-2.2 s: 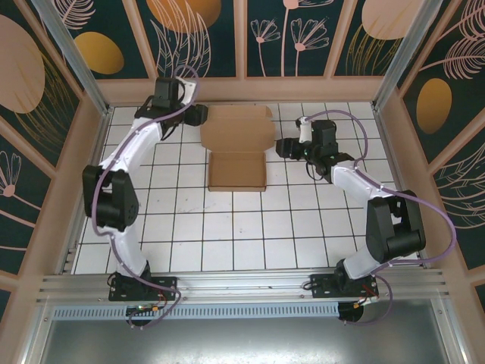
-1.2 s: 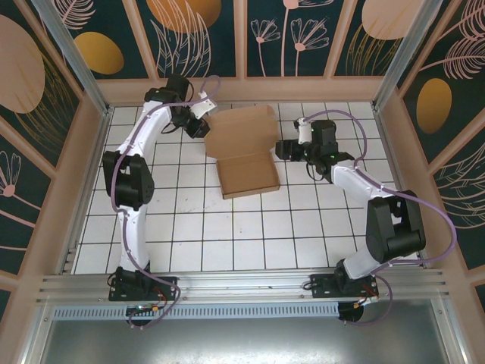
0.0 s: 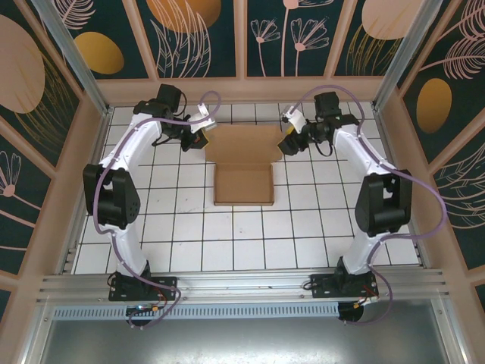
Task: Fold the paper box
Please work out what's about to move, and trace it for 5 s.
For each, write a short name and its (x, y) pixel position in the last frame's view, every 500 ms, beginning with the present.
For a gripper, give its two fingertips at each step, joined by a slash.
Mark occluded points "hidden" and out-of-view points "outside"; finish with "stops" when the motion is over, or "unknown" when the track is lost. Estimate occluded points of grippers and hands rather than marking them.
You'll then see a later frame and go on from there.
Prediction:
brown cardboard box: (243, 163) (243, 165) (243, 165) (244, 163) (246, 150) (246, 147) (248, 152) (249, 156) (250, 160) stops
robot's left gripper: (208, 142)/(208, 142) (208, 144)/(208, 144) (208, 144)/(208, 144) (209, 143)/(209, 143) (213, 132)/(213, 132) (218, 123)/(218, 123) (221, 135)/(221, 135) (223, 139)/(223, 139) (224, 145)/(224, 145) (224, 150)/(224, 150) (220, 150)/(220, 150)
robot's right gripper: (278, 146)/(286, 135) (278, 145)/(278, 145) (276, 149)/(279, 144) (278, 145)/(278, 145) (280, 131)/(280, 131) (277, 133)/(277, 133) (279, 133)/(279, 133) (280, 143)/(280, 143) (281, 150)/(281, 150) (282, 157)/(282, 157) (276, 153)/(292, 157)

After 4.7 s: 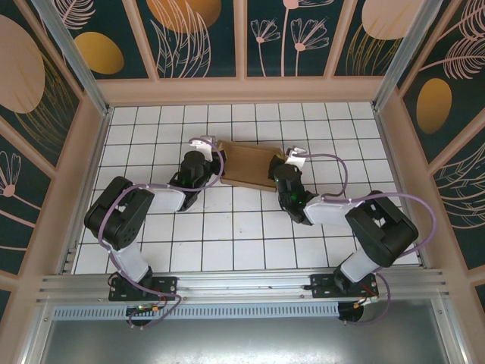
robot's right gripper: (279, 155)/(285, 157) (283, 156)/(301, 161) (308, 133)/(321, 139) (293, 149)/(298, 154) (281, 150)/(283, 153) (288, 144)/(296, 152) (293, 148)/(310, 141) (283, 155)/(293, 141) (284, 151)/(287, 147) (286, 147)/(286, 146) (282, 142)/(282, 142)

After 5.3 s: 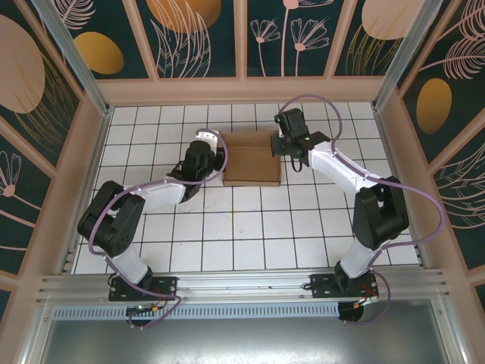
brown cardboard box: (252, 158) (251, 155) (249, 160) (249, 165) (250, 171) (249, 174) stops
robot's left gripper: (223, 148)/(223, 148) (223, 148)/(223, 148) (222, 151)/(222, 151) (221, 164)/(221, 164) (221, 171)/(221, 171) (220, 170)/(220, 170) (219, 171)/(223, 171) (204, 182)/(219, 182) (190, 176)/(213, 179) (204, 162)/(222, 161) (216, 169)/(226, 169)
robot's right gripper: (280, 143)/(280, 143) (278, 149)/(278, 149) (276, 157)/(276, 157) (275, 171)/(275, 171) (272, 177)/(278, 176) (268, 182)/(292, 176) (279, 155)/(302, 157) (268, 162)/(290, 167) (269, 175)/(290, 178) (268, 177)/(290, 179) (264, 175)/(284, 177)

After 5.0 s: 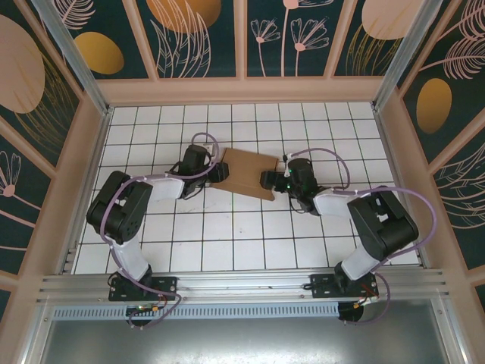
brown cardboard box: (246, 174) (246, 174) (245, 174) (242, 175) (239, 176) (239, 177) (244, 177) (247, 178) (245, 178) (240, 177) (236, 176)
robot's left gripper: (216, 169)/(226, 169) (216, 174)/(222, 173) (216, 174)/(220, 172) (213, 175)/(215, 173) (206, 174)/(209, 171) (205, 177)/(212, 173) (215, 190)/(222, 187) (215, 174)/(221, 171) (214, 175)/(217, 173) (209, 175)/(210, 174) (205, 175)/(207, 173)
robot's right gripper: (264, 176)/(284, 177) (269, 173)/(287, 178) (271, 174)/(287, 180) (271, 174)/(284, 183) (267, 172)/(277, 183) (262, 165)/(272, 175) (266, 153)/(277, 163) (271, 164)/(284, 174) (272, 165)/(284, 175) (267, 166)/(279, 176) (259, 166)/(267, 175)

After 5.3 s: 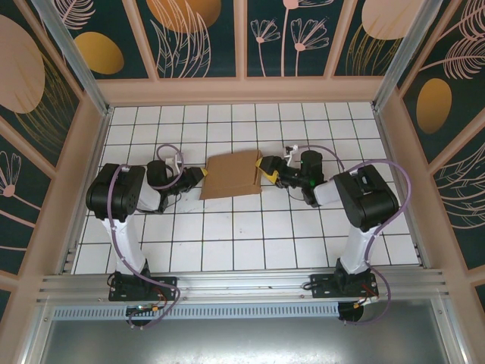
brown cardboard box: (233, 175) (233, 175) (234, 175) (242, 171) (254, 164) (255, 166) (255, 171) (253, 171) (252, 171) (256, 167) (255, 174)
robot's left gripper: (205, 174)/(206, 173) (205, 175)/(207, 173) (204, 177)/(208, 173) (188, 164)/(204, 163) (197, 165)/(221, 182) (210, 172)/(225, 191) (215, 169)/(226, 186) (219, 173)/(226, 182) (219, 173)/(224, 179) (223, 171)/(227, 179) (227, 185)/(232, 194)
robot's right gripper: (257, 163)/(264, 172) (255, 163)/(261, 171) (255, 165)/(258, 171) (263, 163)/(266, 169) (281, 154)/(283, 160) (283, 158)/(284, 164) (283, 161)/(283, 167) (281, 163)/(281, 169) (281, 163)/(281, 169) (284, 157)/(286, 168) (305, 157)/(320, 160)

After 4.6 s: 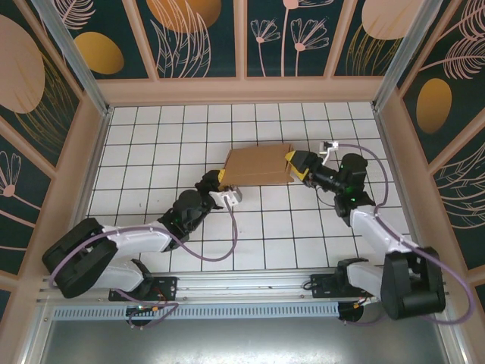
brown cardboard box: (258, 166) (254, 176) (250, 187) (248, 195) (249, 196) (249, 195) (250, 195) (251, 195) (255, 191) stops
robot's left gripper: (224, 171)/(229, 180) (228, 187)/(232, 197) (219, 182)/(222, 192) (216, 196)/(218, 205) (218, 195)/(220, 204) (218, 195)/(220, 204) (219, 195)/(221, 204) (219, 195)/(222, 204) (224, 191)/(227, 199) stops
robot's right gripper: (287, 156)/(291, 165) (308, 156)/(325, 158) (303, 169)/(320, 161) (281, 177)/(290, 168) (281, 181)/(282, 180) (280, 181)/(283, 178) (280, 181)/(285, 177) (283, 179)/(283, 179) (285, 173)/(285, 173) (286, 175)/(286, 175) (287, 177)/(287, 177)

